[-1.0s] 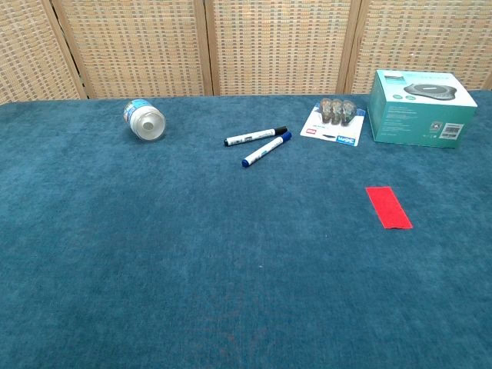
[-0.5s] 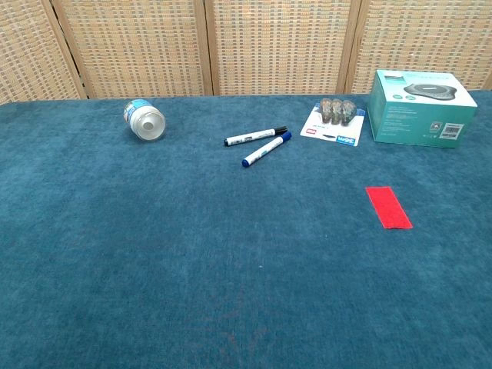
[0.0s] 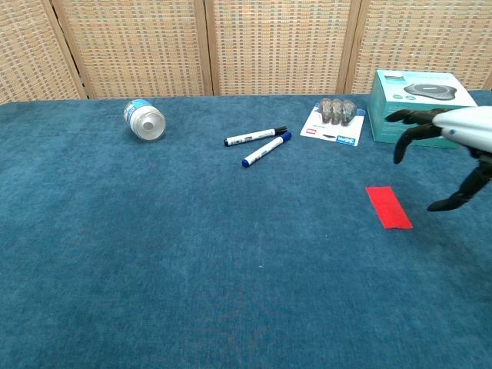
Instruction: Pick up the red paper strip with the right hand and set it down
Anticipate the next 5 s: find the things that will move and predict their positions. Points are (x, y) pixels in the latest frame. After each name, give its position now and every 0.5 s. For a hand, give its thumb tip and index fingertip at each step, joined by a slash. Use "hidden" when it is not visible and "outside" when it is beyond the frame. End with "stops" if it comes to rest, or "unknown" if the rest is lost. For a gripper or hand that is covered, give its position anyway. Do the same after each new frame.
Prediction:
right robot hand: (429, 208)/(397, 161) (400, 223)/(370, 181) (393, 231)/(365, 192) (391, 231)/(364, 191) (385, 182)/(360, 155) (392, 210)/(362, 164) (394, 224)/(375, 194) (395, 225)/(381, 204) (396, 227)/(384, 211) (395, 227)/(384, 211) (395, 224)/(392, 215)

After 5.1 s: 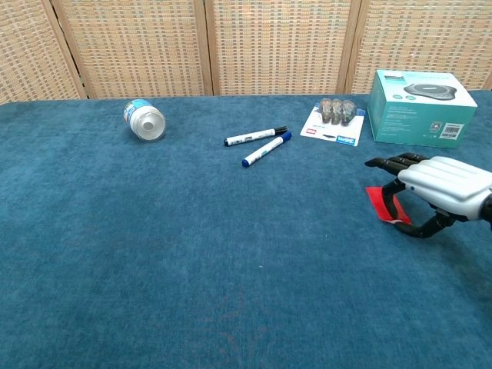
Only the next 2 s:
red paper strip: (388, 205) (387, 201) (384, 184) (391, 123) (449, 149)
right robot hand: (395, 224)/(395, 217) (392, 213)/(392, 207) (377, 168)/(379, 163) (396, 104)/(385, 64) outside

